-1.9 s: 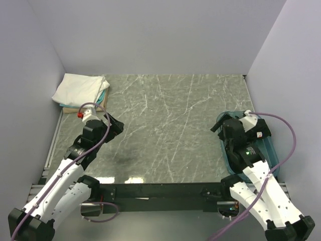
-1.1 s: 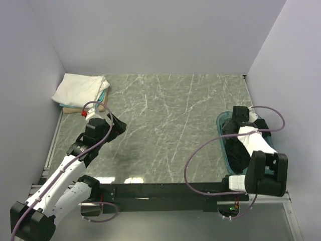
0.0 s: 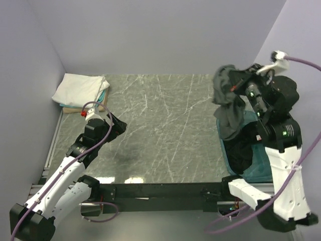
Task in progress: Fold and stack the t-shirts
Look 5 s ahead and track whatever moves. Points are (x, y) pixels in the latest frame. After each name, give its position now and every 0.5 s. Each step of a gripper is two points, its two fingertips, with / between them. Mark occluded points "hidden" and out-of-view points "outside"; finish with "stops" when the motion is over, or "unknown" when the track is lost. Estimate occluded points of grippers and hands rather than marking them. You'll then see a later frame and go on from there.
dark grey t-shirt: (229, 102) (184, 109) (162, 127) (165, 129) (165, 129) (165, 128) (157, 120) (147, 129) (150, 137) (156, 141) (159, 143)
robot's left gripper: (112, 132)/(126, 124) (112, 132)/(125, 124) (110, 135)/(123, 125) (116, 139)/(129, 130) (122, 131)/(130, 125) (125, 124)/(125, 124) (98, 97)/(98, 97) (50, 94)/(50, 94) (85, 88)/(85, 88) (102, 110)/(115, 100) (114, 147)/(127, 137)
robot's right gripper: (230, 70)/(230, 70) (170, 61)/(170, 61) (187, 118)/(196, 120) (189, 126)/(203, 128) (187, 137)/(199, 137) (195, 131)/(195, 131) (212, 114)/(212, 114) (231, 113)/(231, 113) (209, 100)/(209, 100) (191, 103)/(205, 106) (184, 136)/(198, 138)

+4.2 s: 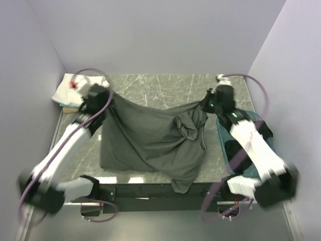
dark grey t-shirt: (153, 140) (157, 142) (160, 143) (160, 134) (160, 117) (159, 117) (159, 117) (159, 117) (158, 116) (161, 112) (164, 110)
robot's left gripper: (102, 98)/(108, 93) (101, 115)/(114, 103) (117, 147)/(130, 137) (122, 127)/(134, 118) (113, 121)/(126, 111) (109, 153)/(119, 143) (116, 145)/(118, 143) (116, 143)/(116, 143) (115, 144)/(115, 144) (112, 121)/(112, 121) (89, 86)/(89, 86)
robot's right gripper: (201, 103)/(201, 103) (193, 101)/(207, 104) (183, 142)/(198, 144) (180, 128)/(194, 131) (182, 105)/(196, 107) (193, 130)/(208, 133) (192, 139)/(207, 142) (184, 155)/(197, 154) (191, 151)/(191, 151) (211, 126)/(211, 126) (236, 93)/(236, 93)

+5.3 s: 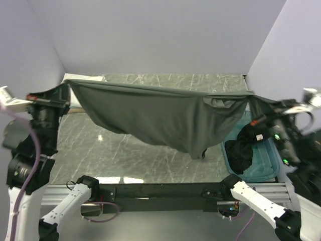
dark grey t-shirt: (166, 113) (150, 155) (149, 166) (149, 166) (149, 166) (149, 166) (149, 166) (149, 166) (149, 148) (157, 115) (154, 129)
robot's left gripper: (68, 80)/(68, 80) (91, 99)/(91, 99) (108, 134)/(108, 134) (108, 131)/(108, 131) (108, 131)/(108, 131) (108, 132)/(108, 132) (107, 132)/(107, 132) (106, 132)/(106, 132) (101, 122)/(101, 122) (56, 91)/(56, 91) (30, 94)/(30, 94)
robot's right gripper: (248, 91)/(248, 91) (211, 104)/(211, 104) (189, 139)/(190, 139) (182, 128)/(189, 128) (184, 125)/(191, 125) (186, 125)/(192, 124) (191, 125)/(197, 125) (191, 124)/(191, 124) (201, 108)/(201, 108) (245, 82)/(245, 82) (284, 89)/(284, 89)

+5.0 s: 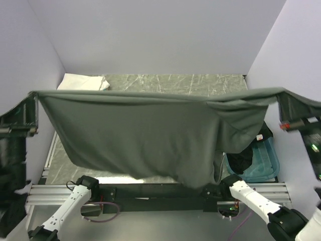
dark grey t-shirt: (153, 132) (155, 141) (161, 146) (161, 146) (161, 146) (161, 138) (160, 130) (160, 127) stops
robot's left gripper: (36, 89)/(36, 89) (102, 99)/(106, 95) (101, 107)/(114, 96) (112, 126)/(126, 116) (116, 123)/(130, 116) (117, 113)/(130, 106) (118, 107)/(131, 100) (114, 110)/(128, 102) (101, 155)/(114, 142) (101, 156)/(106, 149) (104, 150)/(104, 150)
robot's right gripper: (276, 82)/(276, 82) (204, 87)/(208, 87) (194, 92)/(209, 94) (189, 123)/(203, 125) (185, 121)/(199, 122) (186, 109)/(197, 110) (186, 97)/(197, 98) (190, 92)/(202, 93) (188, 129)/(201, 129) (185, 141)/(198, 141) (180, 158)/(193, 156)

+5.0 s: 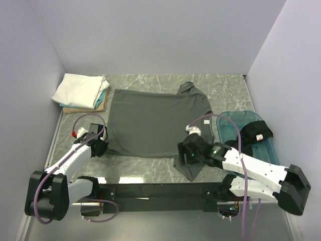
dark grey t-shirt: (160, 127) (160, 127) (160, 127) (160, 126) (160, 121) (160, 117) (160, 116) stops
robot's left gripper: (104, 150)/(104, 150) (104, 151)/(104, 151) (103, 151)/(103, 151) (103, 148)/(103, 148) (105, 137)/(105, 137) (108, 125)/(108, 125) (107, 119)/(107, 119) (104, 122)/(114, 110) (115, 121)/(127, 110) (113, 130)/(125, 119) (111, 130)/(123, 119)
robot's right gripper: (179, 160)/(192, 158) (183, 179)/(192, 176) (190, 178)/(190, 178) (194, 165)/(194, 165) (196, 141)/(196, 141) (197, 127)/(197, 127) (195, 117)/(195, 117) (188, 104)/(199, 102) (185, 133)/(200, 134) (191, 130)/(206, 131) (190, 124)/(205, 123)

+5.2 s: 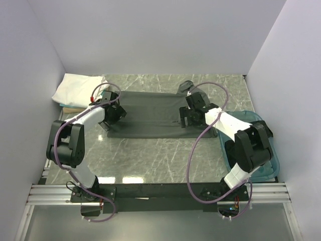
dark grey t-shirt: (162, 114) (163, 114) (160, 130) (160, 137) (160, 140) stops
robot's left gripper: (111, 128)/(123, 117) (116, 129)/(128, 119) (109, 143)/(121, 131) (102, 149)/(115, 136) (107, 116)/(119, 104) (112, 112)/(118, 107) (112, 112)/(113, 112) (112, 115)/(112, 115) stops
robot's right gripper: (184, 126)/(199, 124) (178, 129)/(192, 127) (175, 150)/(189, 148) (176, 151)/(192, 149) (187, 128)/(204, 130) (190, 130)/(206, 132) (190, 130)/(206, 132) (185, 104)/(200, 108) (186, 108)/(197, 109) (192, 107)/(193, 108) (193, 110)/(193, 110)

